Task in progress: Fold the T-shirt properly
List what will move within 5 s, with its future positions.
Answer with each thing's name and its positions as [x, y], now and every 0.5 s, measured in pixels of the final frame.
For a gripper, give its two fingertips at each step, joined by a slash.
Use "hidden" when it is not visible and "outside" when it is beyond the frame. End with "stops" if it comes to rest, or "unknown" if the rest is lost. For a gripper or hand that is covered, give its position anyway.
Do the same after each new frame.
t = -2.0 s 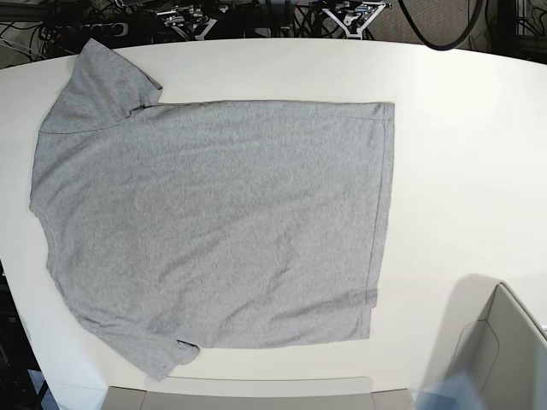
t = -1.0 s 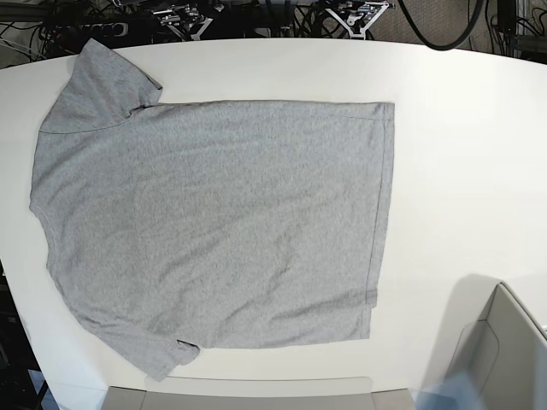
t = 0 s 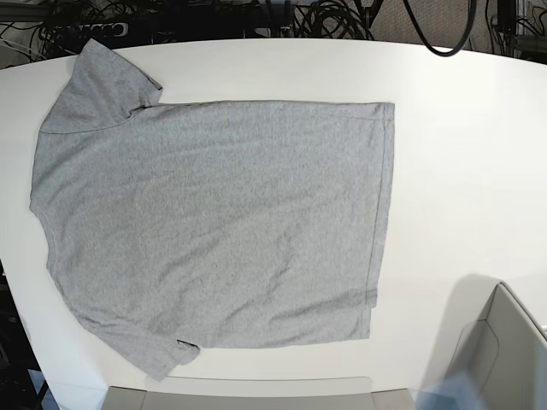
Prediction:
robot's left gripper: [368, 9]/[368, 9] [388, 10]/[387, 10] [422, 14]/[421, 14] [443, 35]/[436, 35] [432, 95]/[425, 95] [437, 117]/[420, 117] [434, 131]/[416, 131] [431, 137]/[414, 137] [431, 138]/[414, 138] [431, 138]/[414, 138] [404, 132]/[384, 130]
robot's right gripper: [166, 8]/[166, 8] [173, 8]/[173, 8] [149, 4]/[149, 4] [134, 20]/[133, 20] [112, 47]/[98, 47] [110, 64]/[95, 61] [83, 103]/[70, 94] [62, 101]/[52, 91] [71, 85]/[59, 77] [87, 89]/[74, 83] [94, 90]/[82, 83]

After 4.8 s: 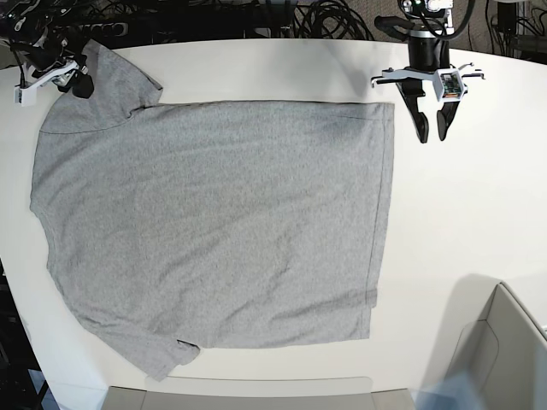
grey T-shirt: [205, 215] [205, 215] [205, 215] [205, 215] [205, 215] [206, 202] [221, 181] [225, 179] [225, 185] [226, 190] [226, 190]
robot's left gripper: [425, 130]/[408, 130] [385, 133]/[366, 129] [403, 120]/[388, 117] [386, 123]/[372, 119] [369, 113]/[360, 111] [379, 103]/[377, 102] [411, 78]/[409, 78] [412, 76]/[411, 76] [419, 96]/[417, 95] [430, 112]/[428, 111] [430, 112]/[428, 111]
robot's right gripper: [92, 89]/[80, 83] [94, 89]/[81, 83] [93, 89]/[81, 83] [93, 89]/[81, 83] [102, 91]/[97, 89] [87, 71]/[86, 70] [77, 61]/[75, 61] [67, 83]/[65, 83] [60, 97]/[58, 97] stops

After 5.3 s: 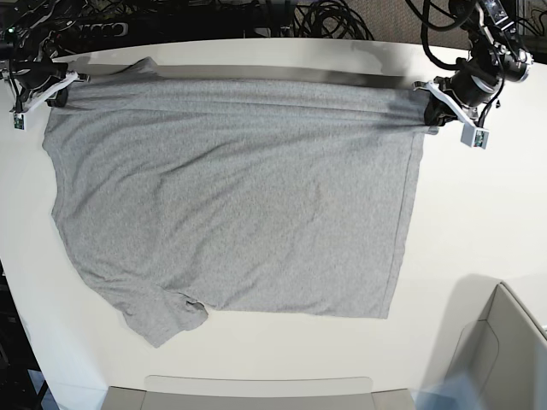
grey T-shirt: [226, 190] [226, 190] [226, 194] [225, 201] [225, 212] [225, 220] stops
robot's left gripper: [430, 112]/[428, 111] [430, 112]/[428, 111] [433, 123]/[431, 123] [430, 140]/[429, 139] [422, 169]/[420, 169] [416, 184]/[414, 184] [408, 197]/[406, 196] [407, 202]/[405, 202] [395, 209]/[393, 209] [405, 214]/[389, 214] [427, 190]/[410, 188]
robot's right gripper: [61, 101]/[60, 101] [60, 98]/[59, 98] [61, 105]/[59, 105] [40, 131]/[38, 130] [35, 159]/[33, 159] [44, 167]/[42, 167] [60, 189]/[59, 189] [76, 203]/[74, 203] [75, 211]/[74, 211] [76, 214]/[59, 212] [51, 170]/[34, 167]

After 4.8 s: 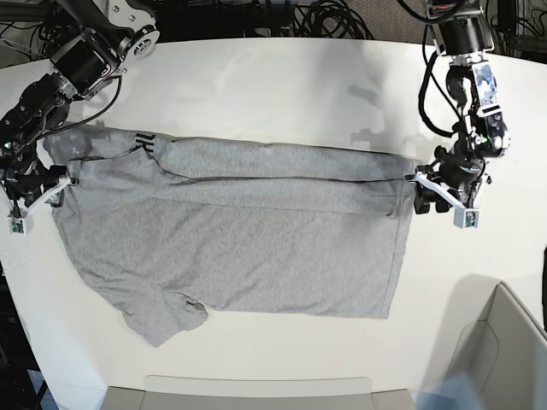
grey T-shirt: [225, 224] [225, 224] [225, 224] [225, 224] [225, 224] [225, 224] [230, 219] [242, 206] [253, 193] [272, 175] [281, 166]
robot's left gripper: [424, 202]/[407, 200] [426, 182]/[408, 180] [426, 180]/[408, 177] [426, 178]/[408, 176] [412, 178]/[394, 172] [419, 178]/[403, 175] [407, 168]/[404, 168] [422, 143]/[420, 142] [436, 110]/[435, 109] [458, 90]/[457, 89] [468, 75]/[466, 74]
robot's right gripper: [58, 199]/[41, 196] [42, 133]/[28, 128] [51, 132]/[41, 126] [63, 140]/[53, 134] [66, 150]/[57, 144] [65, 150]/[55, 144] [61, 145]/[59, 144] [60, 133]/[58, 132] [79, 113]/[77, 112] [82, 99]/[80, 99] [85, 86]/[83, 86]

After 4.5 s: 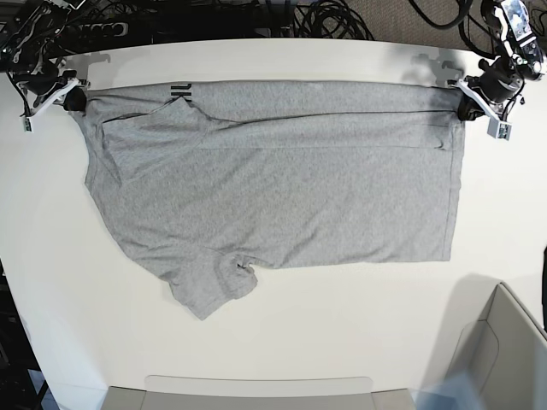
grey T-shirt: [272, 175] [281, 166] [289, 157] [298, 148] [297, 147] [297, 147] [296, 146] [296, 146] [296, 145] [294, 140] [292, 138]
robot's left gripper: [458, 90]/[457, 89] [468, 75]/[466, 74] [494, 66]/[479, 64] [500, 80]/[485, 78] [513, 91]/[497, 88] [530, 130]/[514, 130] [511, 173]/[494, 171] [491, 181]/[473, 179] stops
robot's right gripper: [82, 99]/[80, 99] [85, 86]/[83, 86] [87, 77]/[76, 77] [86, 77]/[74, 77] [72, 91]/[59, 90] [46, 122]/[33, 121] [92, 203]/[76, 206] [202, 244]/[187, 247] [201, 224]/[188, 225] [183, 167]/[169, 168] [147, 237]/[131, 235]

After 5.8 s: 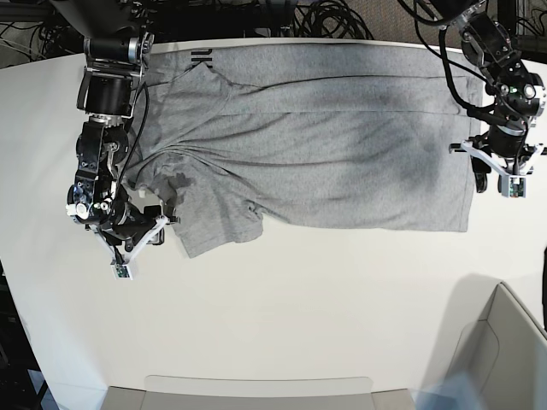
grey T-shirt: [292, 138] [292, 138] [292, 138] [292, 138] [292, 138] [292, 138] [292, 138] [292, 138] [291, 139] [287, 146] [284, 152]
robot's left gripper: [491, 181]/[473, 178] [491, 182]/[473, 179] [485, 173]/[468, 171] [469, 183]/[451, 179] [483, 217]/[461, 212] [476, 209]/[457, 210] [464, 212]/[446, 213] [454, 204]/[448, 204] [447, 205]/[446, 205] [452, 214]/[450, 214] [463, 225]/[461, 225]
robot's right gripper: [159, 236]/[143, 236] [174, 235]/[154, 234] [191, 231]/[172, 232] [194, 230]/[175, 230] [197, 229]/[178, 230] [197, 229]/[178, 230] [201, 229]/[182, 230] [202, 228]/[185, 229] [201, 231]/[200, 231] [192, 261]/[191, 261] [179, 289]/[177, 289]

